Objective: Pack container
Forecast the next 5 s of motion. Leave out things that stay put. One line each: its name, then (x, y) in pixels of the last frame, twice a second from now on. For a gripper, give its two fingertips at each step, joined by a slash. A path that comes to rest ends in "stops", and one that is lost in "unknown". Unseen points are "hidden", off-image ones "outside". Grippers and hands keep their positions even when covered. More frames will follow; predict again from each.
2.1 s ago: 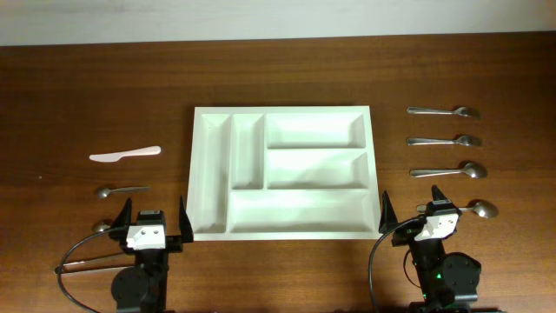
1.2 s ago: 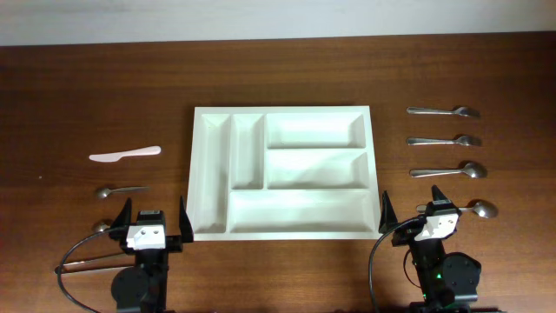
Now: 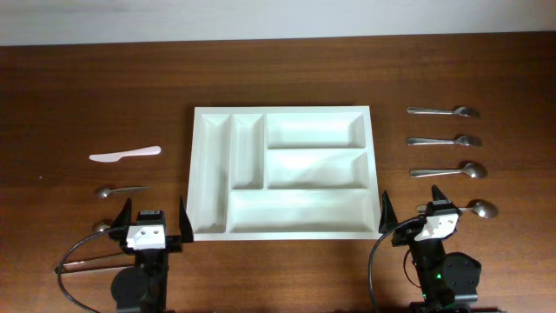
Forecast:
robot's right gripper: (386, 192)/(431, 187) (386, 192)/(431, 187) (386, 192)/(431, 187) (387, 191)/(431, 188) (444, 167)/(497, 180) (455, 168)/(489, 203) (470, 185)/(484, 227) (459, 200)/(469, 239) (457, 200)/(466, 239) (453, 203)/(463, 241) (457, 198)/(465, 230)

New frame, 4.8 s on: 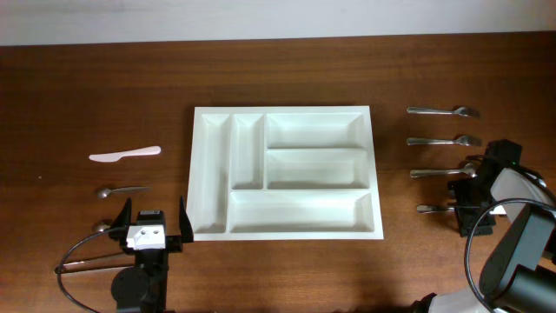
large metal spoon: (460, 209) (460, 209) (466, 205) (477, 189) (437, 153) hidden hidden (437, 137) stops
robot's right gripper: (456, 200)/(465, 233) (458, 201)/(464, 223) (461, 210)/(462, 214) (479, 187)/(479, 188) (428, 145)/(428, 145) (371, 146)/(372, 148) (409, 124)/(428, 161) (440, 130)/(481, 143) (429, 148)/(468, 144) (422, 158)/(456, 153) (426, 155)/(453, 151)

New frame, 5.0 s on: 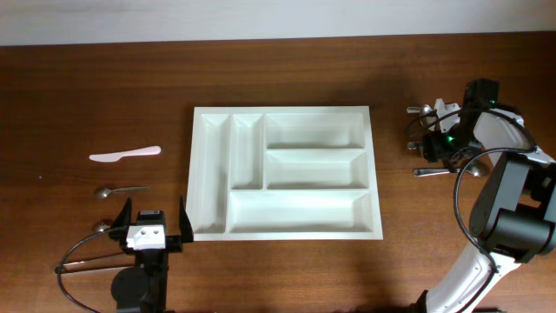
large metal spoon: (437, 137) (437, 137) (437, 138) (436, 138) (437, 138) (446, 122) (434, 94) (367, 92) (328, 95) (341, 116) (313, 141)
robot's right gripper: (426, 155)/(453, 151) (425, 157)/(451, 153) (432, 155)/(444, 153) (436, 154)/(440, 154) (439, 153)/(439, 153) (449, 140)/(449, 140) (430, 109)/(431, 109) (345, 109)/(345, 109) (316, 104)/(317, 104) (318, 117)/(319, 120) (311, 111)/(316, 130)

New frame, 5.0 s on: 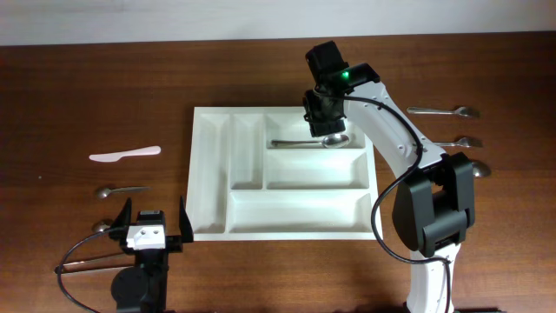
large metal spoon: (453, 170) (453, 170) (453, 170) (453, 170) (453, 170) (453, 170) (453, 170) (453, 170) (453, 170) (455, 171) (439, 144)
robot's right gripper: (311, 111)/(316, 130) (407, 103)/(419, 139) (467, 138)/(480, 173) (454, 140)/(472, 173) (447, 144)/(464, 177) (443, 149)/(459, 182) (450, 152)/(465, 185) (451, 155)/(465, 188) (452, 154)/(465, 188) (458, 172)/(459, 175) (457, 182)/(457, 182)

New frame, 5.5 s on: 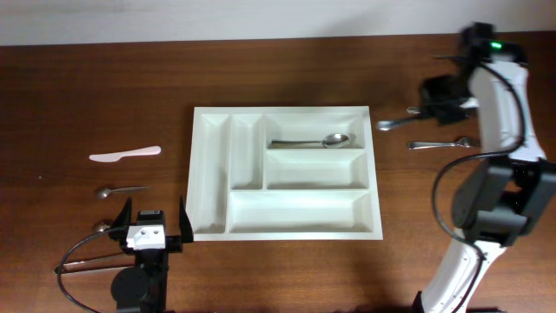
large metal spoon: (423, 116) (340, 114) (310, 136) stops
metal fork: (447, 143) (447, 143) (447, 143) (447, 143) (447, 143) (447, 143) (447, 143) (447, 143) (447, 145) (449, 153) (396, 137)
robot's right gripper: (419, 116)/(419, 117) (336, 113)/(336, 115) (325, 103)/(330, 119) (393, 85)/(407, 122) (450, 109)/(460, 145) (448, 124)/(461, 157) (442, 130)/(456, 162) (443, 133)/(453, 159) (447, 147)/(447, 147) (447, 153)/(447, 153) (407, 126)/(407, 126)

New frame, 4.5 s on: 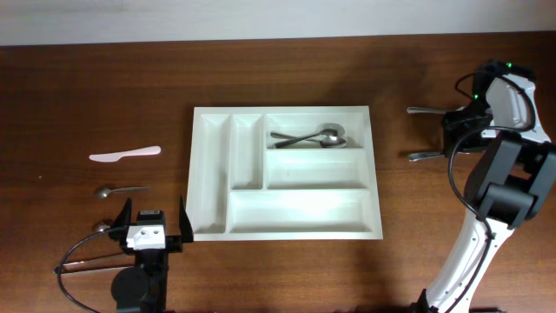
metal fork: (449, 153) (396, 137) (352, 145) (328, 160) (321, 178) stops
robot's right gripper: (447, 153)/(447, 153) (407, 126)/(407, 126) (344, 153)/(344, 154) (330, 155)/(330, 157) (332, 145)/(336, 161) (386, 75)/(417, 103) (445, 65)/(475, 94) (436, 49)/(464, 71) (446, 63)/(446, 63) (441, 81)/(441, 81) (438, 95)/(438, 95)

